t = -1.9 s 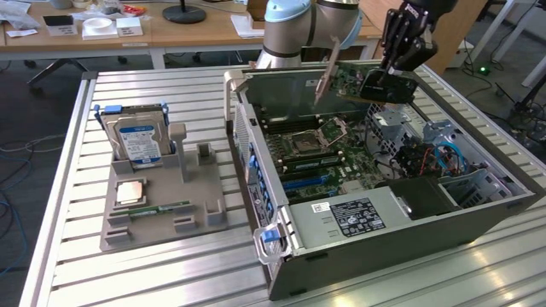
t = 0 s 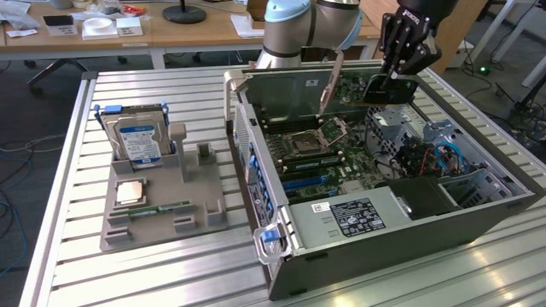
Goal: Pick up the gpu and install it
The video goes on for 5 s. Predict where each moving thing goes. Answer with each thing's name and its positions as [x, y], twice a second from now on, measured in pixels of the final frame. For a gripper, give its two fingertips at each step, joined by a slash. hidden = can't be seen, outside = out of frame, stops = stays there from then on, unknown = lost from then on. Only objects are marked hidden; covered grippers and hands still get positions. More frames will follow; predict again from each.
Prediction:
graphics card: [370, 88] [370, 89] [370, 91] [370, 93] [369, 94] [369, 96] [368, 97] [367, 98] stops
black robot gripper: [386, 80]/[388, 77] [386, 81]/[387, 78] [386, 83]/[387, 79] [385, 84]/[386, 80] [385, 85]/[385, 82] [384, 86]/[384, 83] [383, 88]/[383, 84] [382, 89]/[382, 85] stops

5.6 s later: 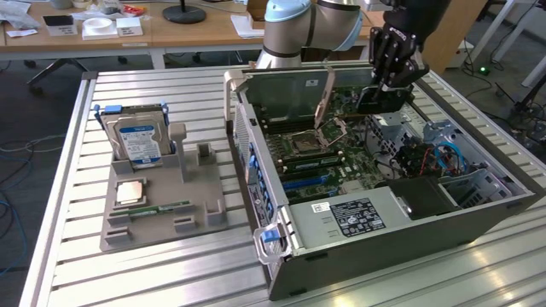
graphics card: [363, 101] [362, 102] [362, 103] [362, 103] [361, 105] [360, 106] [360, 107] [358, 108] [357, 110] [354, 112] [352, 115]
black robot gripper: [379, 91]/[379, 88] [377, 93]/[377, 90] [377, 94]/[377, 90] [377, 94]/[377, 91] [376, 95]/[376, 92] [376, 96]/[376, 93] [375, 97]/[375, 94] [374, 99]/[374, 95] [372, 100]/[372, 97] [370, 103]/[370, 99] [367, 105]/[367, 102]

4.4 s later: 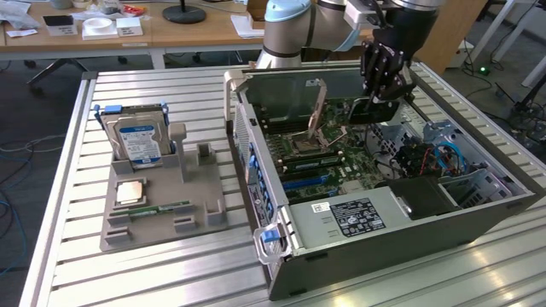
graphics card: [355, 112] [352, 114] [351, 116] [350, 118] [350, 118] [350, 119] [349, 120] stops
black robot gripper: [370, 102]/[370, 99] [367, 105]/[367, 101] [365, 107]/[365, 103] [364, 108]/[364, 105] [364, 109]/[364, 106] [364, 110]/[364, 107] [364, 111]/[364, 107] stops

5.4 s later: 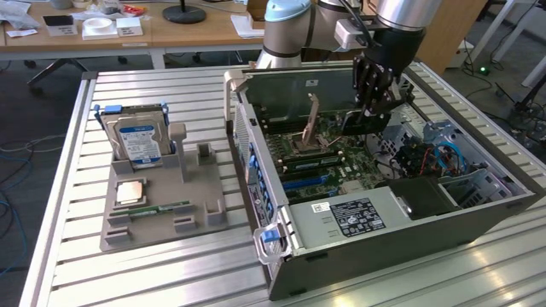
graphics card: [348, 124] [348, 125] [347, 125] [347, 125] [346, 125] [345, 126] [344, 127] [344, 130] [344, 132] stops
black robot gripper: [363, 114]/[363, 111] [362, 115]/[362, 112] [362, 115]/[362, 112] [361, 115]/[361, 112] [361, 116]/[361, 112] [360, 116]/[360, 113] [359, 117]/[359, 114] [358, 120]/[358, 117] [358, 123]/[358, 119] stops

